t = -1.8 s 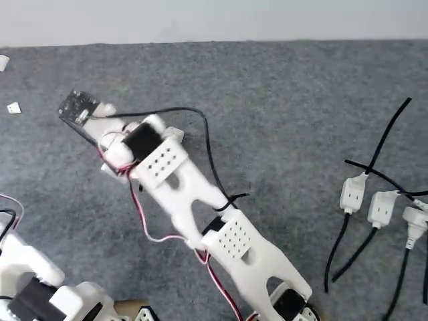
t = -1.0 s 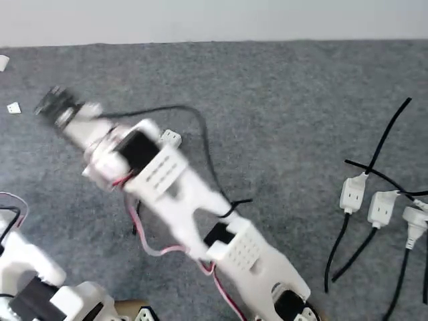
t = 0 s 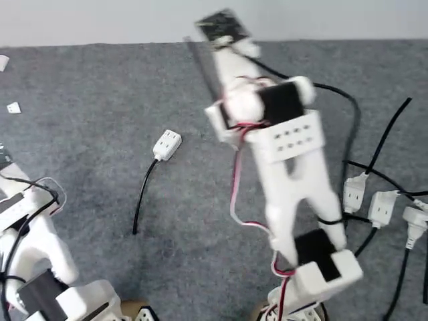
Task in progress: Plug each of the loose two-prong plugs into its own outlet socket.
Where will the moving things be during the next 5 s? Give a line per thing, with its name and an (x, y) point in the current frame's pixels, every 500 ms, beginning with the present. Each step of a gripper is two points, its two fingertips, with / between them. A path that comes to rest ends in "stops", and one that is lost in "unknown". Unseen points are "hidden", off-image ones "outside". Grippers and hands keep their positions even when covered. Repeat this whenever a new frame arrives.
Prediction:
white outlet socket with black cord: (166, 148) (166, 148) (166, 148) (165, 147) (163, 146) (161, 145) (161, 149) (165, 161) (171, 177) (172, 174) (173, 171)
white two-prong plug with black cord: (227, 122) (269, 159) (285, 173) (283, 174) (282, 175) stops
left gripper: (32, 203)/(41, 199) (82, 183)/(95, 181) (112, 161)/(128, 159) (126, 150)/(143, 150) (137, 147)/(155, 150) (149, 145)/(168, 151) (152, 149)/(171, 152) (156, 162)/(176, 163) (162, 179)/(184, 180) (159, 178)/(191, 183) (156, 177)/(199, 185)
right gripper: (223, 127)/(233, 122) (265, 161)/(275, 159) (280, 175)/(290, 174) (278, 176)/(288, 175) (277, 177)/(287, 176) stops

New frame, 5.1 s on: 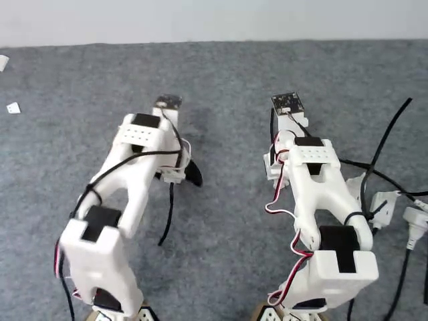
white outlet socket with black cord: (173, 170) (172, 170) (170, 169) (173, 165) (177, 160) (177, 160) (176, 161) (176, 162) (173, 162) (170, 160) (171, 154)
left gripper: (155, 177)/(200, 186) (148, 203)/(181, 213) (142, 229)/(163, 239) (146, 236)/(160, 244) (152, 237)/(160, 242) (147, 229)/(157, 235) (154, 196)/(163, 202) (164, 156)/(173, 162) (165, 162)/(176, 168) (163, 166)/(176, 173) (163, 154)/(176, 159)

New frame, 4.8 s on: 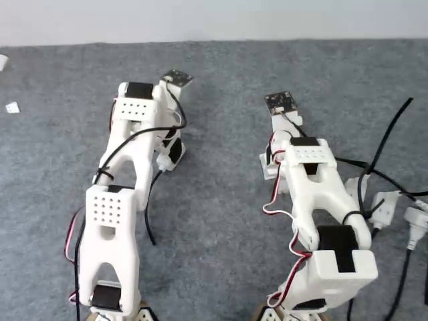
white outlet socket with black cord: (171, 158) (172, 148) (174, 139) (174, 147) (175, 158) (177, 161) (179, 163) (180, 165) (182, 164) stops
left gripper: (163, 156)/(174, 163) (164, 149)/(180, 154) (165, 142)/(186, 144) (165, 150)/(187, 152) (165, 160)/(188, 162) (167, 163)/(189, 165) (169, 166)/(189, 167) (170, 168)/(190, 171) (168, 165)/(199, 170) (163, 156)/(206, 163) (142, 163)/(186, 167)

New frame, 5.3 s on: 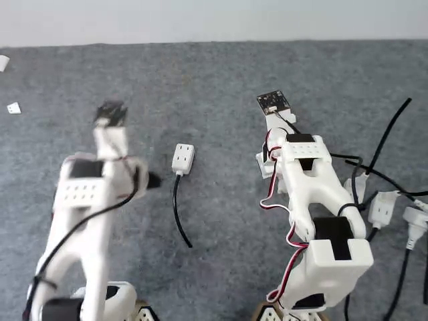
white two-prong plug with black cord: (282, 181) (284, 181) (283, 181) (283, 182) (283, 184) (283, 185) (283, 185) (283, 185) (271, 181) (259, 176) (213, 187)
left gripper: (116, 183)/(161, 182) (84, 203)/(126, 195) (83, 205)/(125, 199) (83, 205)/(124, 199) (83, 205)/(124, 199) (83, 205)/(124, 199) (83, 205)/(124, 199) (83, 205)/(124, 199) (83, 206)/(125, 200) (84, 206)/(125, 201) (110, 211)/(126, 214)
right gripper: (275, 181)/(286, 178) (278, 181)/(289, 178) (276, 182)/(288, 179) (277, 182)/(288, 179) (276, 183)/(287, 180) (276, 184)/(287, 180) (277, 184)/(287, 181) (277, 185)/(288, 181) (265, 181)/(276, 177) (253, 177)/(264, 173) (208, 191)/(218, 183)

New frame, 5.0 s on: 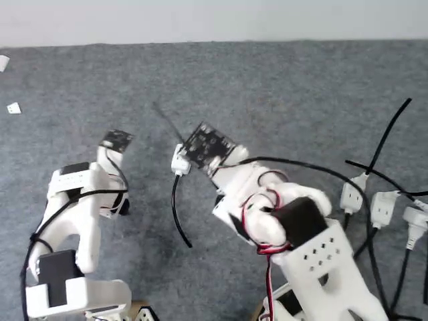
white two-prong plug with black cord: (213, 187) (201, 201) (203, 199) hidden hidden (182, 150) (181, 140) stops
left gripper: (110, 211)/(126, 214) (122, 212)/(134, 218) (141, 224)/(151, 230) (155, 203)/(167, 210) (129, 170)/(144, 175) (106, 160)/(123, 156) stops
right gripper: (208, 191)/(218, 183) (196, 204)/(205, 196) (197, 203)/(206, 195) (195, 198)/(205, 190) (187, 173)/(198, 168) (178, 147)/(189, 145) (177, 136)/(188, 136) (179, 135)/(191, 135) stops

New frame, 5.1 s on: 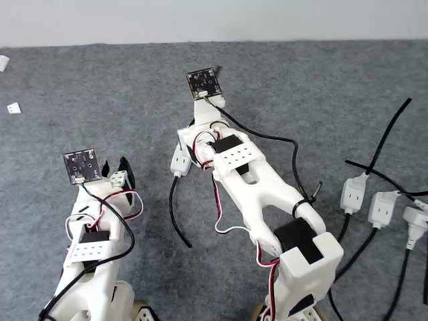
white two-prong plug with black cord: (185, 138) (187, 137) (177, 136) (171, 136) (166, 135) (162, 135) (161, 135) (162, 135) (162, 137) (159, 145) (158, 150)
left gripper: (106, 160)/(123, 156) (106, 160)/(123, 156) (106, 160)/(123, 156) (99, 161)/(115, 156) (91, 162)/(108, 156) (84, 162)/(101, 156) (80, 162)/(96, 156) stops
right gripper: (181, 134)/(193, 136) (183, 135)/(193, 136) (173, 134)/(185, 134) (173, 137)/(186, 134) (173, 139)/(188, 135) (171, 140)/(187, 135) (163, 138)/(178, 134) (157, 138)/(171, 133) (155, 142)/(167, 136) (152, 149)/(164, 141) (152, 151)/(164, 144)

